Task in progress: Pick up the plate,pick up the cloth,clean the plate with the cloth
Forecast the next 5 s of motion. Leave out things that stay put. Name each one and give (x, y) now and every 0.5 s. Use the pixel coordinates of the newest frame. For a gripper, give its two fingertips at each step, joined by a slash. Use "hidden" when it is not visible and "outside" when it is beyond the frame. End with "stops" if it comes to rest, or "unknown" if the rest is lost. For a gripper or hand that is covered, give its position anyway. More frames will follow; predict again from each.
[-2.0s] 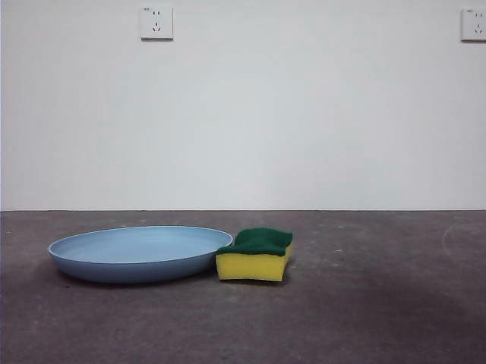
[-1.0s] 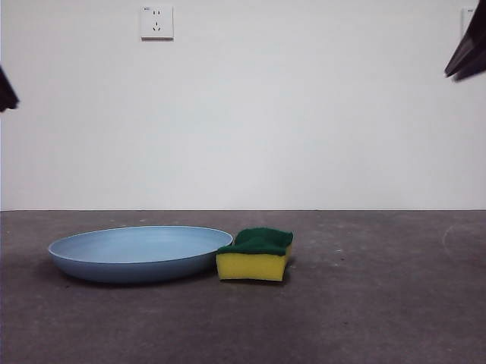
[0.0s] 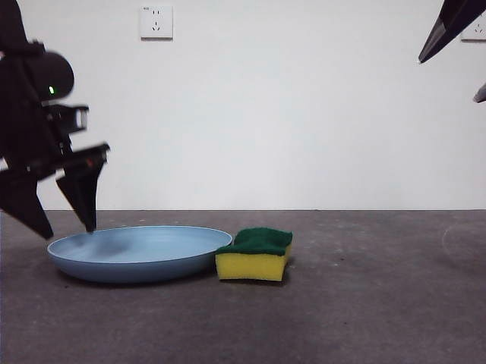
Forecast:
blue plate: (141, 254) (136, 251) (123, 164) (89, 136) (89, 136) (89, 136) (109, 134) (179, 127) (211, 123) (199, 125) (185, 127)
yellow and green sponge: (255, 254) (255, 254) (255, 254) (255, 254) (255, 253) (257, 255) (259, 225) (259, 116) (215, 103) (196, 117) (247, 124)
left gripper: (50, 237)/(91, 231) (74, 249)/(86, 253) (61, 135)/(70, 137) (25, 101)/(33, 102) (25, 101)/(33, 102) (25, 101)/(33, 102) (44, 101)/(52, 102) (111, 103)/(119, 103) (142, 101)/(150, 101) (131, 105)/(139, 106) (112, 111)/(120, 113)
right gripper: (420, 61)/(475, 101) (417, 61)/(472, 101) (316, 61)/(367, 98) (225, 194)/(275, 202) (237, 236)/(278, 238) (246, 245)/(273, 245) (260, 217)/(269, 219) (259, 108)/(267, 110) (214, 93)/(222, 96) (194, 107)/(203, 110) (246, 114)/(253, 115)

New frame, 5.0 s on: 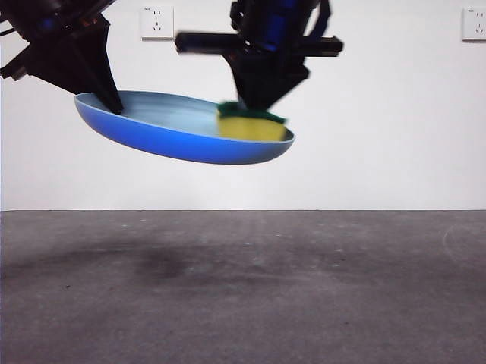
blue plate: (185, 127) (187, 125) (179, 143) (167, 144) (160, 219) (156, 250) stops
yellow and green sponge: (251, 125) (158, 107) (245, 151) (195, 122) (267, 68) (307, 41) (313, 85) (306, 186) (304, 243) (313, 243) (321, 243)
left gripper: (112, 111)/(119, 113) (121, 106)/(128, 106) (111, 115)/(119, 116) (103, 119)/(111, 120) (99, 197)/(107, 199) (87, 237)/(112, 241) (89, 162)/(129, 156) (29, 74)/(78, 57) outside outside outside
right gripper: (250, 115)/(257, 116) (157, 97)/(167, 101) (241, 141)/(250, 141) (195, 112)/(204, 114) (264, 58)/(273, 59) (302, 30)/(311, 31) (308, 74)/(317, 75) (303, 178)/(312, 179) (301, 236)/(310, 236) (266, 250)/(318, 241) (257, 242)/(328, 235)

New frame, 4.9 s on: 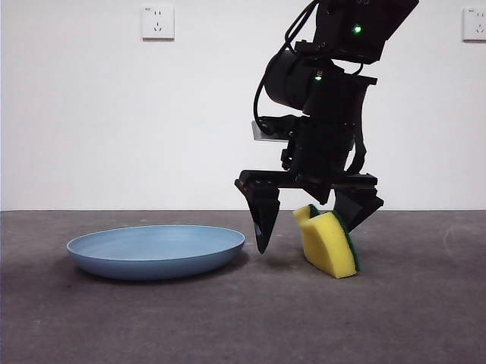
yellow and green sponge: (327, 241) (299, 248) (293, 251) stops
right gripper: (261, 253)/(333, 243) (240, 199)/(310, 203) (258, 104)/(293, 110) (294, 38)/(302, 41) (356, 41)/(360, 46) (385, 39)/(389, 43) stops

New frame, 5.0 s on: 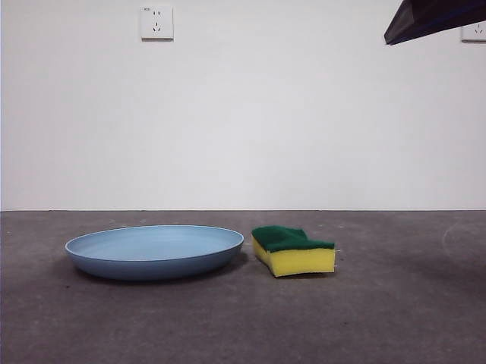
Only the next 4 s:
right gripper: (385, 40)/(389, 45) (389, 41)/(393, 45) (475, 44)/(479, 49) outside outside outside outside outside outside

